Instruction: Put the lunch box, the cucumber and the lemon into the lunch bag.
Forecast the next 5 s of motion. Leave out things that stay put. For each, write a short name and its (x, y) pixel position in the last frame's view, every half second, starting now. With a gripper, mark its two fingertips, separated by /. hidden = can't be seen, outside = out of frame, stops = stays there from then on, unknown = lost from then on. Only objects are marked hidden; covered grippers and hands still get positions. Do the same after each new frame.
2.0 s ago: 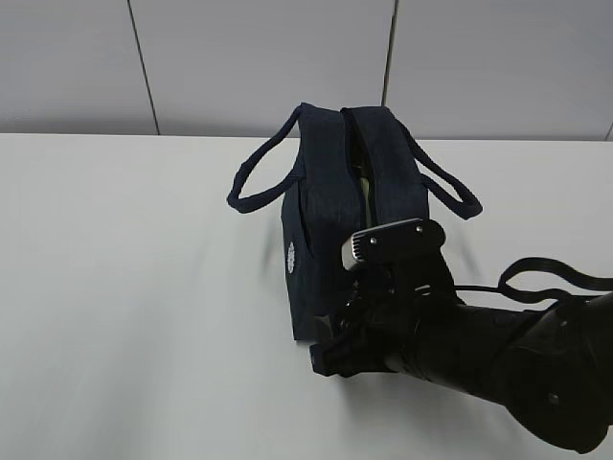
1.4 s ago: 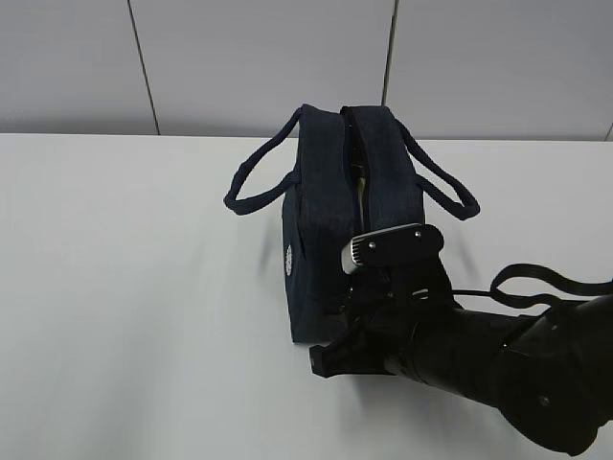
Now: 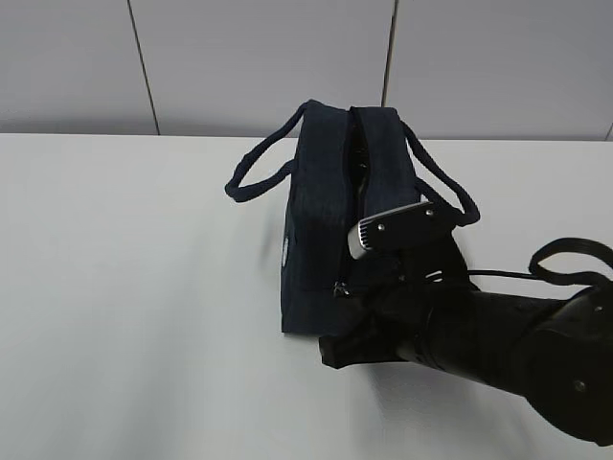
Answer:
robot's left gripper: outside outside outside outside outside (54, 237)/(87, 265) (220, 209)/(252, 234) (291, 224)/(322, 250) (307, 221)/(338, 245) (327, 230)/(332, 234) (339, 242)/(341, 242)
robot's right gripper: (343, 310)/(343, 310) (352, 301)/(353, 301) (357, 283)/(357, 283) (343, 243)/(343, 243) (344, 186)/(344, 186) (356, 161)/(356, 161) (361, 156)/(361, 156) (371, 148)/(371, 148) (374, 147)/(374, 147) (375, 147)/(375, 147) (376, 127)/(376, 127)

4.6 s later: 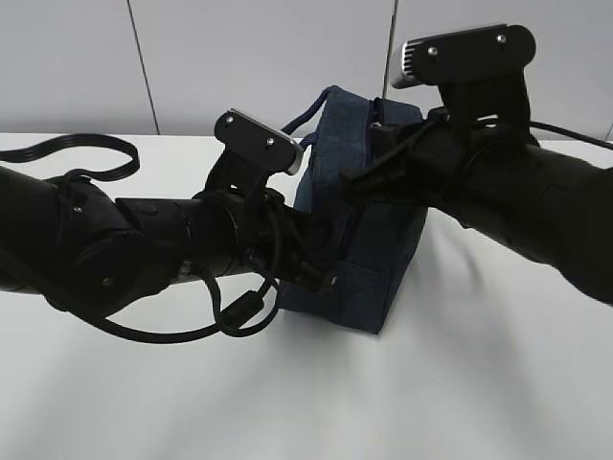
navy lunch bag: (353, 209) (358, 212) (362, 214) (362, 216) (359, 218) (355, 221) (349, 226) (346, 228) stops
robot's left gripper: (327, 230)/(330, 232) (341, 246)/(343, 246) (339, 241)/(340, 242) (339, 243)/(340, 244) (335, 251)/(336, 252) (330, 261)/(331, 262) (319, 266)/(322, 268) (258, 268)/(295, 283) (246, 207)/(289, 212) (238, 183)/(278, 178) (276, 179)/(314, 174)
robot's right gripper: (377, 143)/(377, 143) (378, 116)/(378, 116) (387, 95)/(387, 95) (380, 84)/(380, 84) (363, 73)/(363, 73) (353, 78)/(353, 78) (348, 88)/(348, 88) (331, 90)/(331, 90) (324, 101)/(324, 101) (329, 96)/(329, 96) (330, 92)/(330, 92)

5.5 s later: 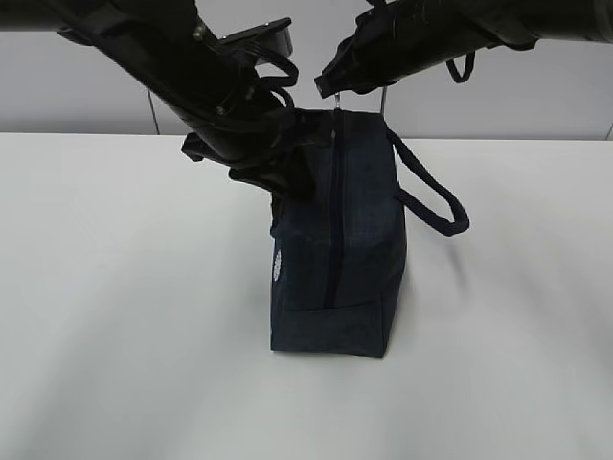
navy lunch bag: (339, 230) (333, 239) (327, 249) (321, 259) (319, 263) (320, 263) (318, 263) (314, 263) (313, 263) stops
robot's left gripper: (304, 192)/(309, 192) (299, 211)/(301, 211) (292, 228)/(294, 229) (287, 228)/(289, 229) (282, 230)/(290, 232) (277, 153)/(307, 155) (301, 177)/(329, 178) (316, 185)/(316, 185) stops
robot's right gripper: (332, 79)/(332, 79) (330, 97)/(330, 97) (335, 105)/(335, 105) (342, 128)/(342, 128) (340, 139)/(340, 139) (342, 138)/(342, 138) (342, 137)/(342, 137) (342, 137)/(342, 137) (350, 145)/(350, 145) (351, 168)/(351, 168) (353, 171)/(353, 171)

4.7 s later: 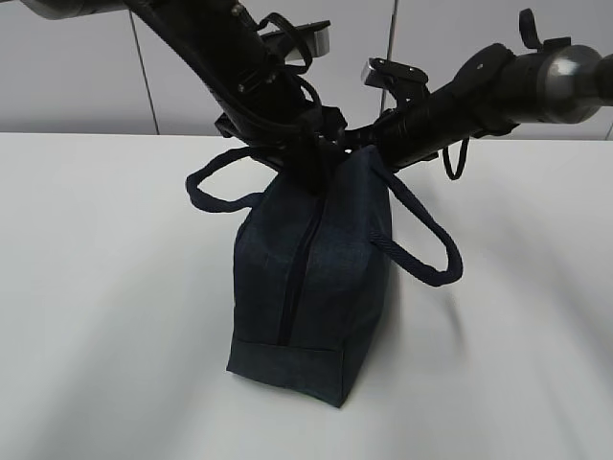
robot's left gripper: (320, 185)/(320, 185) (319, 185)/(319, 185) (319, 185)/(319, 185) (318, 187)/(319, 187) (286, 192)/(315, 196) (276, 168)/(308, 172) (236, 109)/(272, 113) (170, 70)/(210, 75) outside outside outside
robot's right gripper: (352, 170)/(352, 170) (352, 170)/(352, 170) (353, 170)/(353, 170) (349, 159)/(360, 161) (346, 94)/(373, 95) (393, 82)/(421, 73) (442, 98)/(471, 90) (481, 71)/(513, 67) (560, 46)/(600, 46) outside outside

